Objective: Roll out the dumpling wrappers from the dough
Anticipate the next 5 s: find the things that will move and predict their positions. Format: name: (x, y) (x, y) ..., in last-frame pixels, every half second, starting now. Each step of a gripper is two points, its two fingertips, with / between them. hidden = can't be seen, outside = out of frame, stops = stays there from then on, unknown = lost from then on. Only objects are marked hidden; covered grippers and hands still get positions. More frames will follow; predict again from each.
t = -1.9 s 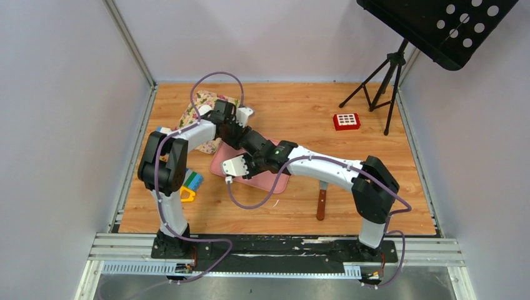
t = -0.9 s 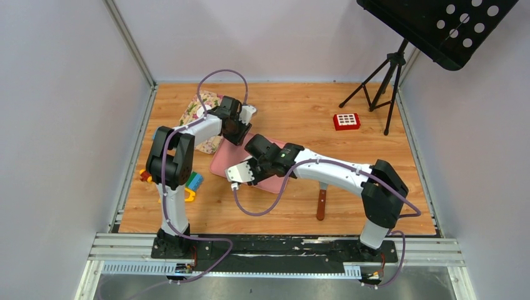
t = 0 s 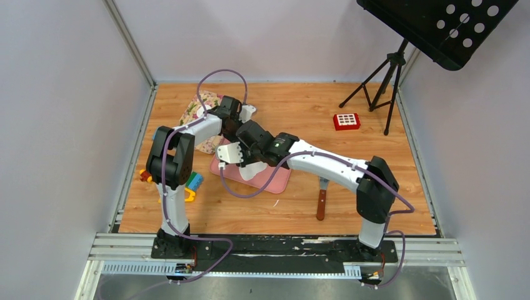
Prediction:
wooden roller: hidden hidden hidden hidden hidden hidden hidden (319, 122) (312, 125) (303, 125) (292, 119)
robot's left gripper: (238, 141)/(243, 144) (238, 141)/(243, 144) (238, 141)/(243, 144) (238, 141)/(243, 144) (238, 141)/(243, 144) (237, 140)/(246, 145) (236, 132)/(251, 142) (235, 137)/(248, 150) (235, 142)/(247, 155) (233, 143)/(244, 158) (228, 146)/(240, 161)
robot's right gripper: (252, 152)/(251, 145) (256, 161)/(254, 155) (258, 165)/(256, 158) (260, 168)/(258, 162) (263, 175)/(260, 168) (276, 173)/(275, 166) (316, 115)/(322, 110) (323, 116)/(327, 117) (328, 123)/(336, 128) (349, 136)/(360, 137) (348, 169)/(356, 166)

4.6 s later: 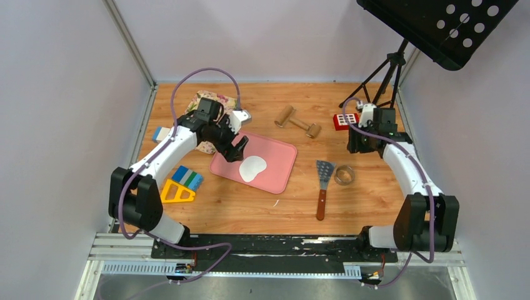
metal ring cutter: (344, 175) (344, 175) (341, 166) (303, 149) (257, 146) (249, 158) (251, 164) stops
robot's left gripper: (231, 144)/(243, 159) (228, 146)/(239, 162) (228, 145)/(240, 161) (226, 144)/(238, 160) (196, 135)/(212, 145) stops
robot's right gripper: (347, 148)/(357, 147) (348, 170)/(356, 167) (351, 174)/(352, 174) (304, 123)/(305, 122) (260, 145)/(260, 144) (254, 151)/(254, 151) (257, 158)/(257, 158) stops

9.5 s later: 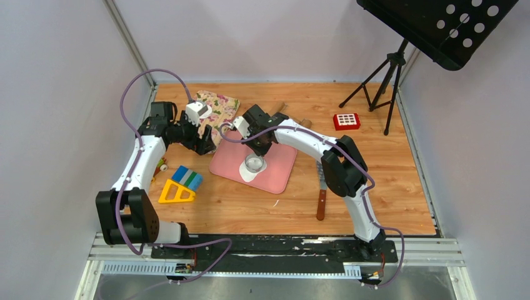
robot's left gripper: (201, 137)/(216, 147) (201, 137)/(216, 147) (201, 138)/(216, 147) (182, 114)/(200, 124) (208, 124)/(223, 135) (225, 131)/(238, 138) (237, 147)/(244, 153) (248, 154)/(249, 155) (250, 158)/(250, 158) (251, 161)/(251, 161) (250, 164)/(250, 164)
robot's right gripper: (258, 155)/(259, 154) (258, 155)/(259, 154) (259, 155)/(263, 148) (303, 117)/(309, 109) (304, 124)/(308, 118) (289, 133)/(292, 132) (266, 131)/(267, 131) (260, 145)/(261, 145) (261, 152)/(261, 152) (259, 159)/(260, 159) (260, 163)/(260, 163)

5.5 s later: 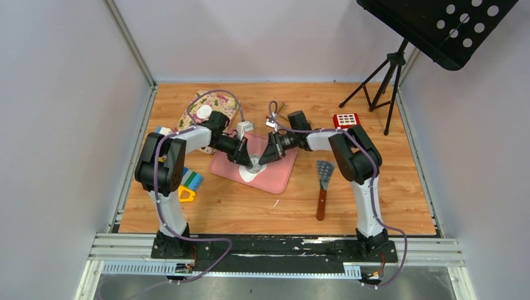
robot's left gripper: (252, 166)/(252, 166) (253, 165)/(253, 165) (252, 164)/(254, 165) (253, 155)/(254, 157) (255, 156)/(255, 156) (254, 161)/(254, 161) stops

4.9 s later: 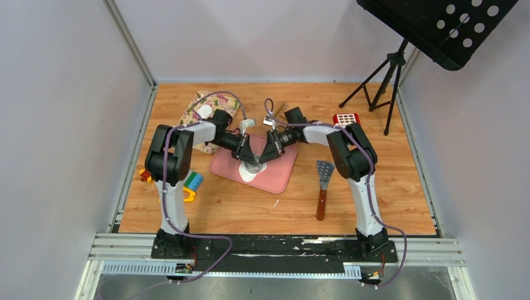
pink mat: (253, 163) (253, 162) (253, 161) (253, 161) (253, 161) (253, 161) (256, 163) (261, 167) (263, 170) stops
flattened white dough: (253, 168) (253, 168) (253, 168) (253, 168) (253, 168) (253, 168) (255, 171) (259, 175) (260, 177) stops
metal ring cutter: (254, 164) (254, 164) (253, 163) (253, 163) (253, 163) (253, 163) (256, 166) (260, 170) (262, 173) stops
wooden roller: (289, 118) (289, 118) (289, 118) (289, 118) (289, 118) (289, 118) (293, 120) (299, 123) (309, 127) (317, 130) (321, 132)
floral tray: (207, 122) (207, 122) (207, 122) (207, 122) (208, 122) (209, 121) (219, 119) (233, 116) (244, 116) (252, 118) (255, 118)
robot's left gripper: (257, 164)/(257, 164) (255, 153)/(258, 156) (218, 135)/(230, 139) (209, 148)/(221, 152) (226, 117)/(234, 121) (232, 116)/(237, 119) (239, 119)/(239, 119) (259, 126)/(259, 126) (261, 135)/(261, 135) (268, 138)/(268, 139) (247, 108)/(256, 126)
robot's right gripper: (260, 161)/(260, 161) (260, 156)/(262, 156) (263, 144)/(267, 134) (254, 153)/(257, 141) (283, 148)/(289, 138) (289, 149)/(295, 139) (299, 141)/(306, 130) (303, 138)/(311, 128) (309, 135)/(317, 126) (315, 143)/(324, 134) (314, 174)/(319, 167)

